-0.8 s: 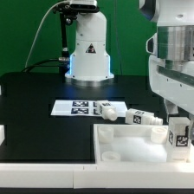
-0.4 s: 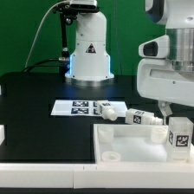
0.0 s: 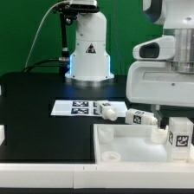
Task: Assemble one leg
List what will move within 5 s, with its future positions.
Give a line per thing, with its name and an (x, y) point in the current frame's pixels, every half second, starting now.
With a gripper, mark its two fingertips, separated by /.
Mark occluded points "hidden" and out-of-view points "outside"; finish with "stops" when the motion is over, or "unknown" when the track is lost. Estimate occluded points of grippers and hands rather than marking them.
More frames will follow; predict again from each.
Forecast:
gripper: (169, 128)/outside (162, 131)/outside (173, 130)/(190, 130) (172, 129)/(189, 133) (174, 128)/(184, 134) (167, 125)/outside (165, 127)/outside (160, 131)/outside (170, 129)/(188, 130) (173, 128)/(190, 132) (176, 128)/(186, 134)

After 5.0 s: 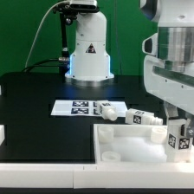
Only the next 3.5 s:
gripper: (176, 128)/(186, 134) (176, 128)/(184, 134) (161, 128)/outside (159, 131)/outside (166, 132)/(192, 133) (171, 131)/(188, 134) (172, 129)/(183, 136) (177, 128)/(178, 135)

